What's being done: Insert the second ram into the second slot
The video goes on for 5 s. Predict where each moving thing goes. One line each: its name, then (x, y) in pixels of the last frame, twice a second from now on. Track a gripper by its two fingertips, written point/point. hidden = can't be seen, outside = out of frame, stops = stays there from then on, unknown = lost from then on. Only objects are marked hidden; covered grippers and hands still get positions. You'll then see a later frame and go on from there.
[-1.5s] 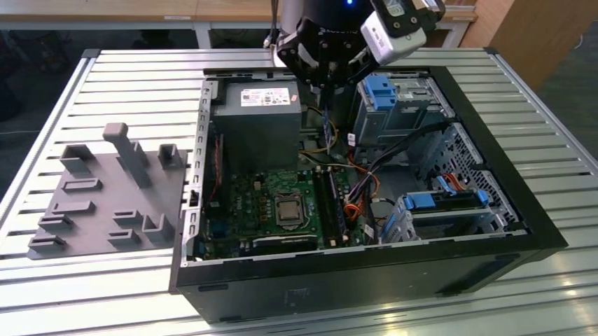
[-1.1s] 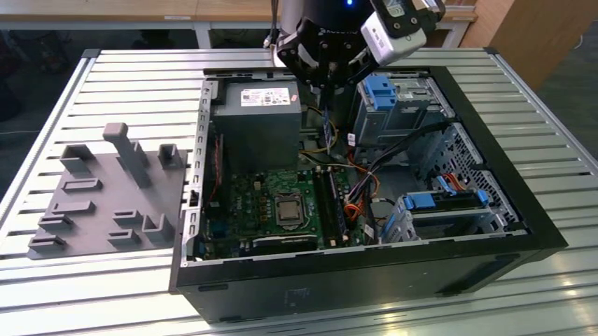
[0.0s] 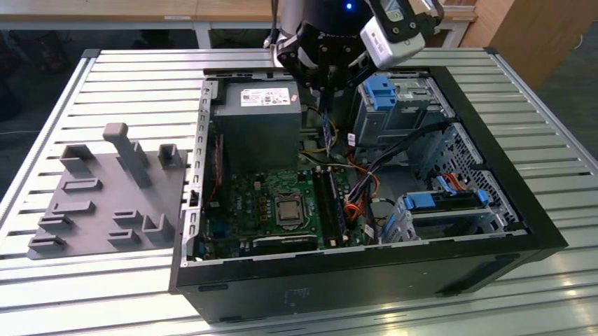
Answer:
blue RAM stick: (326, 128) (326, 130) (326, 132) (325, 134) (325, 135) (325, 137) (325, 138) (325, 140) stops
gripper: (327, 108)/(325, 108) (327, 111)/(324, 111) (327, 114)/(324, 114) (327, 115)/(324, 115) (326, 116)/(323, 116) (326, 119)/(323, 119) (325, 120)/(323, 120) stops

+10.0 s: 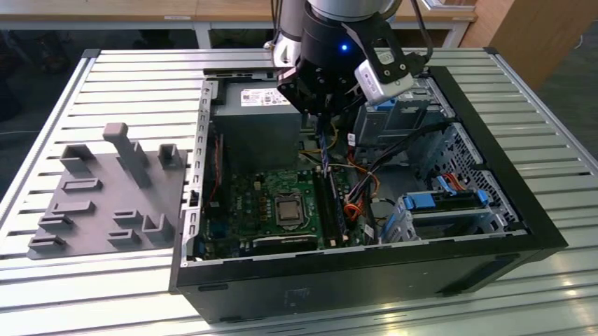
blue RAM stick: (324, 151) (324, 153) (324, 155) (324, 156) (323, 158) (323, 159) stops
gripper: (324, 131)/(322, 131) (325, 132)/(322, 132) (325, 135)/(322, 135) (324, 137)/(322, 137) (324, 138)/(322, 138) stops

